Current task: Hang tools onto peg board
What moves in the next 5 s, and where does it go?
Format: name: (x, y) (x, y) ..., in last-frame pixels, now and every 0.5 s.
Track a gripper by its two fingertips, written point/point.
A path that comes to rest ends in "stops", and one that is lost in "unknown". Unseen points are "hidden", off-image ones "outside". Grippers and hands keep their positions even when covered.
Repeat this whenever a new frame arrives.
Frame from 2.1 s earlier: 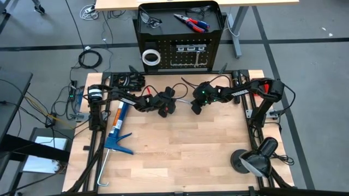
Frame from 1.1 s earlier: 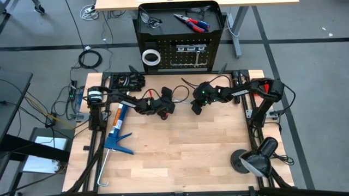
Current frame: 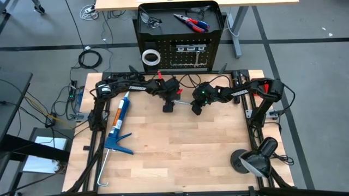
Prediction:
silver combination wrench: (183, 102) (183, 97) (182, 91) (182, 79) (182, 68) (184, 64) (183, 61) stops
robot's left gripper: (175, 98)/(174, 105) (174, 101)/(174, 104) (172, 94)/(173, 97) (183, 82)/(184, 85) (176, 72)/(179, 74) (180, 72)/(184, 73) (180, 67)/(183, 68) (180, 68)/(183, 69) (180, 70)/(183, 71) (179, 70)/(183, 71) (180, 72)/(188, 76)
robot's right gripper: (191, 104)/(191, 104) (191, 104)/(191, 103) (195, 96)/(196, 93) (203, 92)/(205, 90) (199, 81)/(201, 78) (199, 82)/(200, 80) stops

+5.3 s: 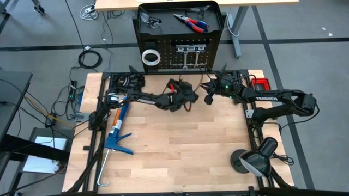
robot's left gripper: (182, 78)/(191, 84) (179, 89)/(183, 94) (169, 91)/(173, 96) (166, 80)/(170, 85) (156, 79)/(162, 82) (141, 73)/(147, 75) (138, 62)/(147, 64) (144, 57)/(152, 59) (144, 57)/(147, 57) stops
robot's right gripper: (200, 86)/(201, 84) (201, 87)/(202, 85) (201, 87)/(202, 85) (198, 85)/(199, 84) (197, 83)/(198, 82) (197, 85)/(197, 84) (196, 81)/(200, 76) (197, 80)/(201, 74) (198, 82)/(202, 76) stops

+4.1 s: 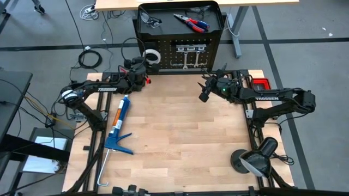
white tape roll: (152, 57) (152, 57) (152, 57) (152, 58) (150, 59) (152, 85) (154, 111) (152, 117) (148, 119) (151, 123) (152, 122)
robot's left gripper: (145, 56)/(146, 56) (145, 58)/(145, 58) (145, 56)/(146, 56) (144, 56)/(145, 56) (142, 58)/(143, 58) (143, 71)/(144, 72) (155, 106)/(155, 107) (153, 106)/(155, 111) (165, 87)/(169, 93) (158, 76)/(164, 81) (160, 77)/(166, 82)
robot's right gripper: (198, 82)/(202, 77) (199, 84)/(203, 79) (197, 85)/(201, 79) (197, 85)/(201, 79) (197, 85)/(201, 79) (198, 85)/(201, 80) (197, 87)/(201, 81) (196, 89)/(200, 82) (193, 75)/(199, 69) (191, 63)/(198, 60) (193, 58)/(201, 56)

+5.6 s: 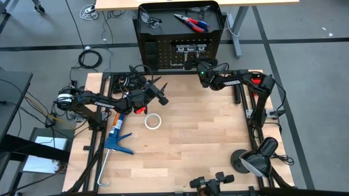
metal wire tool holder: (189, 64) (189, 64) (189, 64) (189, 64) (189, 64) (189, 65) (189, 65) (188, 65) (184, 70) (180, 76) (180, 76)
robot's right gripper: (194, 54)/(202, 54) (193, 54)/(200, 54) (190, 57)/(197, 56) (193, 57)/(198, 56) (195, 58)/(196, 57) (195, 59)/(196, 58) (193, 60)/(195, 60) (190, 64)/(195, 62) (190, 66)/(196, 63) (192, 70)/(198, 67) (186, 76)/(191, 72)

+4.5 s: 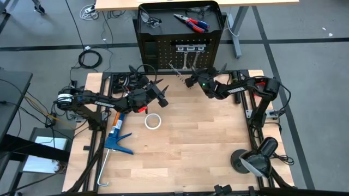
robot's right gripper: (192, 70)/(198, 67) (186, 76)/(191, 72) (182, 88)/(186, 83) (184, 87)/(188, 84) (184, 86)/(188, 82) (181, 87)/(184, 84) (181, 80)/(185, 75) (179, 75)/(182, 69) (183, 76)/(186, 70) (193, 63)/(199, 60) (196, 64)/(203, 61)

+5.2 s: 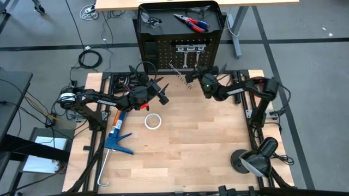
robot's right gripper: (194, 64)/(201, 62) (192, 59)/(199, 58) (194, 55)/(201, 54) (193, 53)/(200, 52) (194, 53)/(201, 53) (196, 53)/(200, 53) stops

